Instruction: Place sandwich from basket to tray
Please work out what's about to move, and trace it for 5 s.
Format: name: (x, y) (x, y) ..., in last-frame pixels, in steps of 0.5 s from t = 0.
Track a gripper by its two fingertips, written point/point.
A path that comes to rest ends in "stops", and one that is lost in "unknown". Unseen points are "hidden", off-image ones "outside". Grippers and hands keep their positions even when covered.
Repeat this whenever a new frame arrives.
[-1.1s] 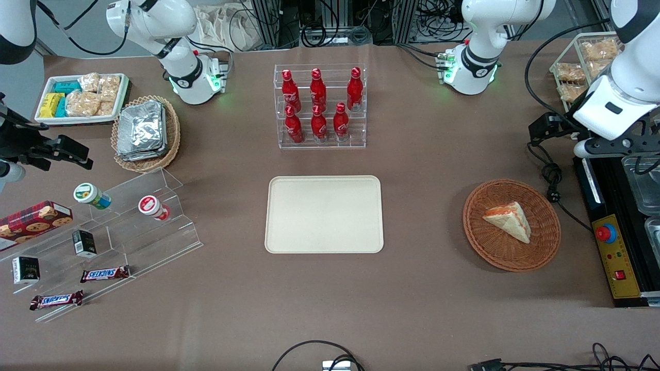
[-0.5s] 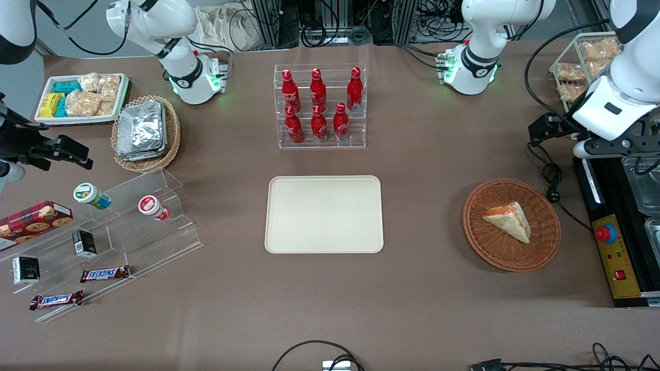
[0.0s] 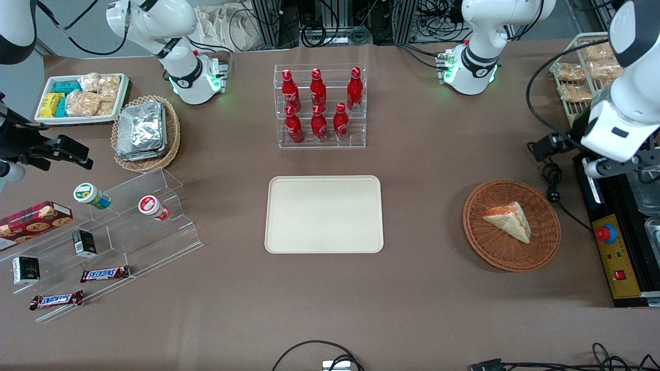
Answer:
wrapped triangular sandwich: (509, 221) (509, 221) (509, 221) (509, 221) (509, 221) (509, 221) (515, 221) (527, 220) (508, 209) (454, 200) (404, 206)
gripper: (538, 157)/(578, 149) (530, 199)/(557, 177) (523, 223)/(544, 202) (512, 224)/(531, 203) (506, 229)/(523, 208) (505, 225)/(514, 212) (510, 221)/(516, 214) (531, 213)/(537, 211) (512, 196)/(520, 196) (458, 181)/(466, 183) (399, 188)/(407, 189)

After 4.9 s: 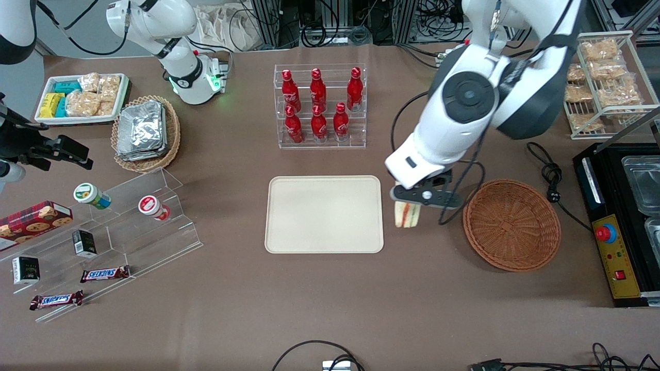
wrapped triangular sandwich: (407, 204) (384, 219) (373, 224) (366, 222) stops
gripper: (406, 185)/(414, 187) (381, 203)/(388, 204) (368, 216)/(374, 216) (363, 211)/(369, 212) (362, 211)/(367, 212) (355, 211)/(375, 212) (351, 211)/(379, 213) (370, 222)/(401, 221) (453, 215)/(489, 210) (533, 180)/(571, 172) (538, 164)/(578, 158)

